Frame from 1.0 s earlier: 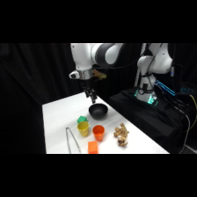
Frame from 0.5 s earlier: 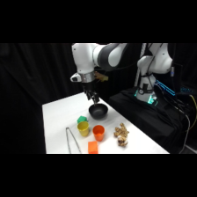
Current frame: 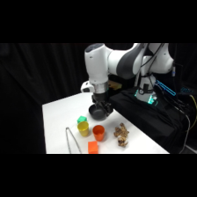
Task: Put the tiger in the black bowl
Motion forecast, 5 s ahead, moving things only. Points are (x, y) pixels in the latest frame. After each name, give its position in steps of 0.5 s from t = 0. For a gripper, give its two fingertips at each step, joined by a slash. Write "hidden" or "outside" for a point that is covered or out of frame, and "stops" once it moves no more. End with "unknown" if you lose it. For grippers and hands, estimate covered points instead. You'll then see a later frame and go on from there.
plush tiger: (122, 135) (122, 135) (122, 135) (122, 135) (122, 135) (120, 135) (118, 130) (115, 122) (102, 110) (97, 102) (96, 102)
gripper: (98, 108)/(107, 115) (113, 116)/(126, 124) (118, 121)/(131, 127) (117, 127)/(130, 133) (115, 133)/(127, 139) (115, 136)/(120, 138) (117, 133)/(118, 133) (116, 124)/(116, 124) (103, 112)/(104, 113) (96, 103)/(96, 104) (96, 107)/(96, 107)

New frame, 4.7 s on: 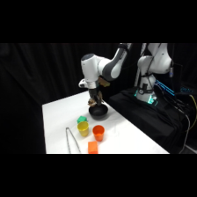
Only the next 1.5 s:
plush tiger: (96, 100) (96, 104) (97, 108) (98, 111)
gripper: (96, 103)/(96, 104) (96, 109)/(97, 109) (95, 108)/(99, 112) (95, 102)/(100, 108)

